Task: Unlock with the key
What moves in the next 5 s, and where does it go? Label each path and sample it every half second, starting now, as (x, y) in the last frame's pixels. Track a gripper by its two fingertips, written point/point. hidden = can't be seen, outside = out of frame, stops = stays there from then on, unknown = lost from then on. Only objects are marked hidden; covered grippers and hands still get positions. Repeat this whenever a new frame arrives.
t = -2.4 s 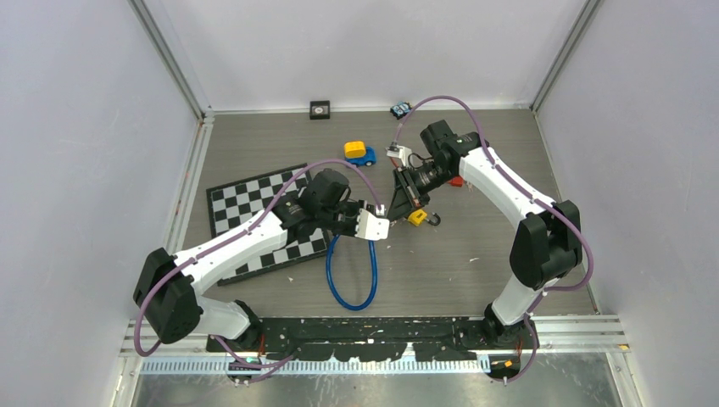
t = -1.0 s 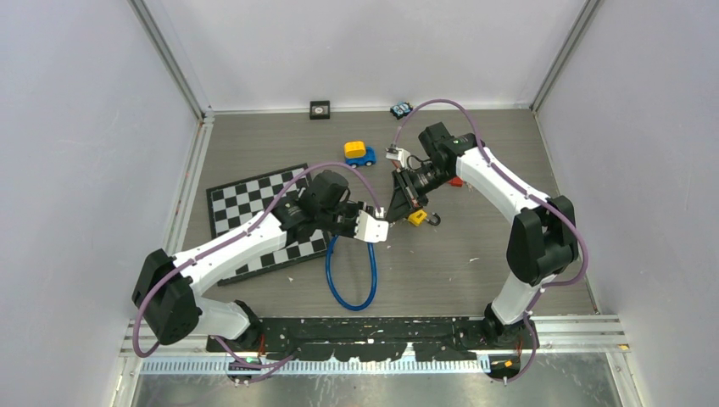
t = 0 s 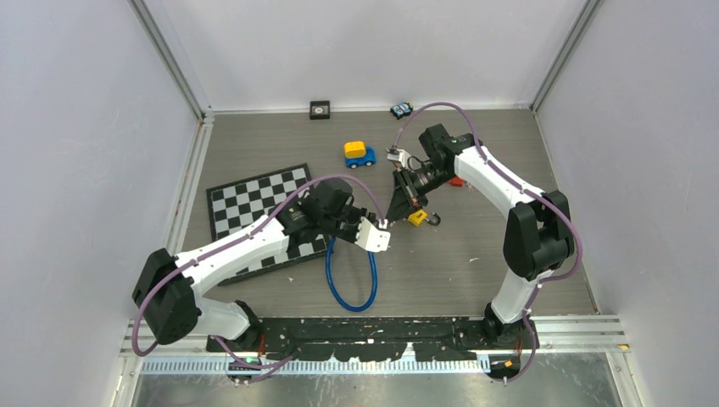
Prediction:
blue cable lock: (352, 268) (346, 266) (341, 264) stops

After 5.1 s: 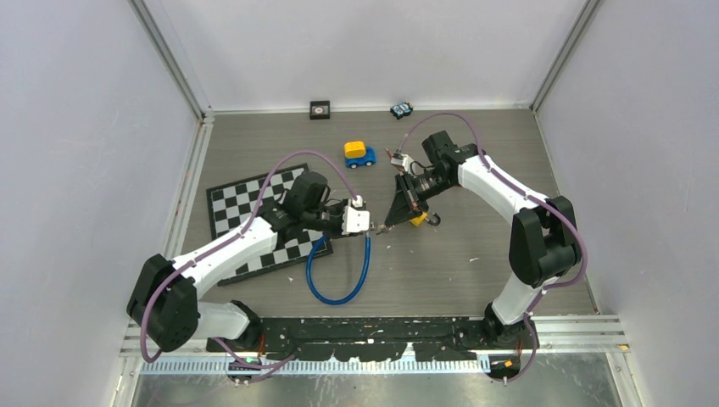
blue cable lock: (339, 265) (339, 265) (338, 265) (339, 266) (342, 270) (343, 268) (344, 260) (344, 249) stops
small keys on a ring: (383, 229) (383, 229) (382, 229) (383, 229) (384, 228) (386, 226) (388, 217) (389, 205) (387, 199) (384, 200) (382, 203)
robot's left gripper: (363, 224)/(363, 232) (363, 224)/(363, 232) (363, 225)/(363, 233) (363, 226)/(363, 234) (365, 229)/(365, 237) (365, 225)/(366, 233) (360, 221)/(360, 230) (357, 199)/(356, 208) (355, 195)/(355, 203) (358, 202)/(357, 210) (357, 202)/(357, 210)
robot's right gripper: (386, 224)/(387, 225) (386, 224)/(387, 225) (387, 225)/(388, 225) (386, 224)/(387, 224) (387, 224)/(388, 224) (388, 218)/(389, 218) (392, 216)/(392, 216) (392, 196)/(393, 196) (391, 189)/(392, 189) (387, 193)/(388, 193) (385, 198)/(386, 198)

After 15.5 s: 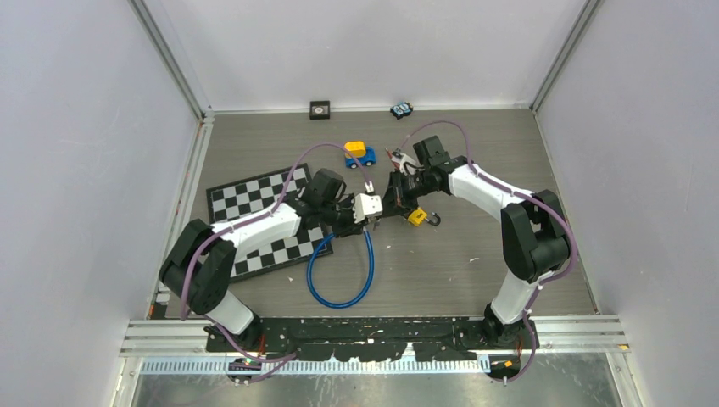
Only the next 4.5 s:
robot's right gripper: (376, 216)/(377, 216) (373, 220)/(374, 221) (370, 221)/(371, 221) (375, 208)/(382, 211) (382, 205)/(388, 206) (381, 211)/(385, 212) (380, 216)/(380, 216) (376, 218)/(376, 218) (371, 219)/(371, 219) (368, 219)/(368, 219)

